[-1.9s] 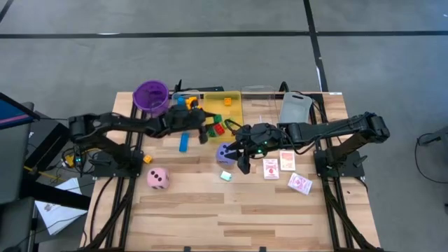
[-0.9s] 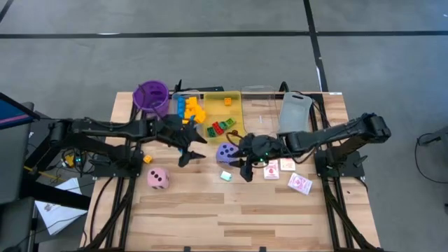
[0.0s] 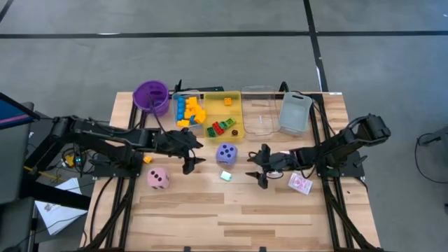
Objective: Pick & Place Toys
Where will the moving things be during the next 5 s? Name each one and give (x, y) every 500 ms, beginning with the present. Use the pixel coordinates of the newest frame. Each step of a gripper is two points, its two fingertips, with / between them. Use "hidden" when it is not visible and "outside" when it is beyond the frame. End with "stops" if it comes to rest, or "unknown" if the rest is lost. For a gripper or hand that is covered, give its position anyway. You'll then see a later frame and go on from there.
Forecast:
robot's left gripper: (203, 146)/(206, 159) (211, 153)/(214, 165) (210, 159)/(213, 171) (215, 157)/(217, 169) (217, 156)/(220, 168) (220, 157)/(222, 169) (220, 159)/(223, 171) (211, 161)/(214, 172) (209, 151)/(214, 162) stops
robot's right gripper: (245, 173)/(247, 161) (240, 171)/(243, 156) (235, 171)/(239, 155) (234, 165)/(239, 150) (230, 164)/(235, 149) (228, 163)/(234, 149) (228, 162)/(234, 148) (228, 163)/(234, 149) (225, 161)/(231, 147) stops

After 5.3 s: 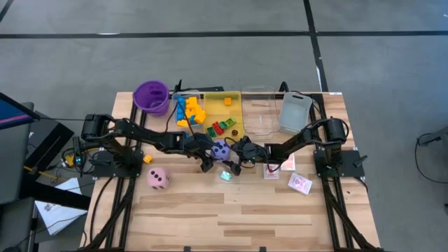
purple foam die: (220, 150) (223, 152) (222, 151) (219, 152) (245, 117) (262, 96) (257, 104) (253, 109) stops
robot's left gripper: (212, 149)/(216, 160) (214, 151)/(218, 162) (211, 152)/(215, 163) (197, 142)/(202, 153) (185, 125)/(191, 136) (188, 129)/(193, 140) (194, 131)/(201, 140) (200, 126)/(207, 135) (209, 115)/(215, 123) (211, 109)/(216, 117) (212, 108)/(216, 115)
robot's right gripper: (222, 162)/(229, 148) (222, 162)/(229, 148) (222, 161)/(228, 149) (220, 161)/(225, 149) (230, 126)/(242, 116) (258, 105)/(275, 101) (260, 104)/(277, 97) (248, 117)/(263, 108) (237, 124)/(250, 113) (234, 129)/(247, 118) (229, 146)/(240, 137)

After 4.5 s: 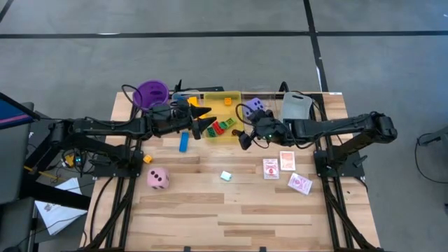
pink foam die: (158, 178) (158, 178) (158, 178) (158, 179) (157, 181) (156, 183) (156, 183) (156, 183) (159, 182) (169, 179) (176, 177)
robot's left gripper: (211, 109)/(216, 117) (212, 108)/(216, 115) (214, 113)/(217, 116) (206, 159)/(209, 168) (164, 167)/(170, 177) (151, 170)/(157, 180) (148, 171)/(154, 181) (144, 174)/(150, 185) (162, 180)/(166, 191) (195, 170)/(198, 181) (201, 170)/(202, 181)
robot's right gripper: (234, 129)/(247, 118) (229, 146)/(240, 137) (230, 170)/(236, 157) (236, 184)/(235, 164) (231, 166)/(235, 149) (230, 161)/(235, 146) stops

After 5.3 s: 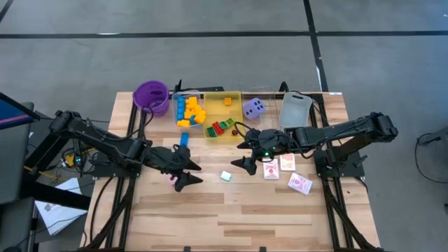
robot's left gripper: (201, 170)/(203, 180) (202, 160)/(205, 172) (202, 155)/(205, 169) (189, 153)/(194, 165) (181, 155)/(189, 163) (168, 154)/(178, 161) (164, 165)/(171, 175) (171, 166)/(177, 177) (176, 166)/(181, 178) (178, 167)/(183, 179) (167, 173)/(173, 184)
robot's right gripper: (231, 162)/(237, 148) (231, 162)/(237, 148) (231, 162)/(237, 148) (231, 162)/(237, 148) (232, 163)/(238, 148) (235, 164)/(241, 149) (233, 163)/(238, 147) (230, 162)/(237, 149) (234, 166)/(239, 150) (233, 166)/(237, 148) (220, 178)/(221, 159)

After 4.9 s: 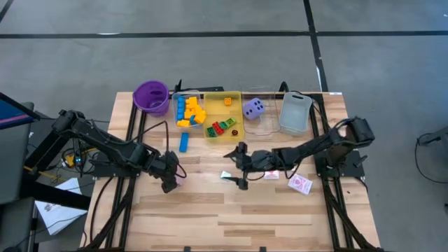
pink foam die: (174, 177) (174, 179) (173, 182) (173, 184) (179, 183) (185, 181) (190, 180) (190, 179) (192, 181) (187, 182) (177, 183)
robot's left gripper: (167, 172)/(173, 183) (168, 170)/(175, 180) (146, 174)/(153, 184) (156, 177)/(162, 189) (166, 171)/(171, 183) (175, 173)/(178, 186) (183, 177)/(186, 190) (183, 175)/(185, 188) (184, 174)/(186, 187) (180, 175)/(182, 187) (175, 173)/(178, 182)
robot's right gripper: (222, 177)/(223, 158) (213, 182)/(213, 162) (208, 180)/(209, 160) (207, 173)/(209, 155) (197, 185)/(197, 167) (190, 188)/(191, 169) (191, 189)/(191, 171) (190, 189)/(192, 171) (190, 188)/(192, 171) (191, 186)/(192, 172) (185, 184)/(187, 171)

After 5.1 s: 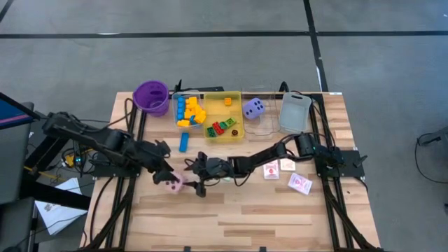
pink foam die: (175, 183) (172, 180) (174, 181) (174, 181) (174, 182) (189, 188) (190, 184) (193, 178) (198, 179) (199, 182) (193, 174)
robot's left gripper: (174, 171)/(177, 179) (163, 167)/(169, 176) (159, 170)/(167, 180) (156, 172)/(160, 184) (161, 174)/(161, 187) (178, 189)/(181, 200) (179, 187)/(182, 199) (179, 186)/(183, 197) (191, 185)/(190, 197) (202, 184)/(202, 196) (200, 177)/(197, 189)
robot's right gripper: (183, 182)/(184, 169) (188, 184)/(190, 172) (189, 196)/(191, 180) (193, 200)/(195, 185) (194, 200)/(196, 185) (194, 200)/(197, 185) (193, 194)/(195, 177) (191, 188)/(193, 171) (193, 192)/(194, 174) (193, 190)/(195, 172) (185, 186)/(188, 168)

